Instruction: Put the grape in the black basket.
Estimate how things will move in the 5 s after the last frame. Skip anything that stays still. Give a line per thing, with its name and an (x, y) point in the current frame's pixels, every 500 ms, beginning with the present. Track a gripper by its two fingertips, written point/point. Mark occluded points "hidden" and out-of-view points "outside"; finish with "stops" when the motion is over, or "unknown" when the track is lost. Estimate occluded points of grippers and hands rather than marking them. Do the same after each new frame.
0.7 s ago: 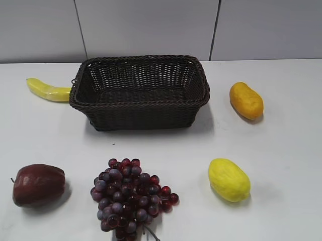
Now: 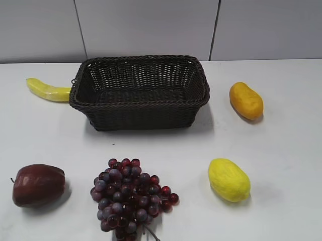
bunch of purple grapes: (130, 198) (130, 198) (130, 198) (130, 198) (129, 201) (127, 202) (124, 203) (125, 142) (125, 81) (126, 21) (129, 59)
robot's right gripper: outside (296, 132)/(321, 131) (194, 133)/(214, 120) (127, 162)/(145, 145) (125, 185)/(148, 173) (125, 189)/(138, 182) (133, 181)/(135, 179) (131, 127)/(134, 125) (133, 7)/(136, 6) outside (141, 54)/(143, 53)

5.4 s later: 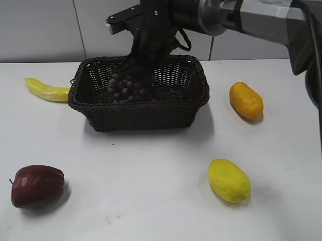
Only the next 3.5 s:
robot's right gripper: (135, 78)/(147, 71) (151, 63)/(176, 52) (211, 101)/(236, 88) outside outside outside outside outside

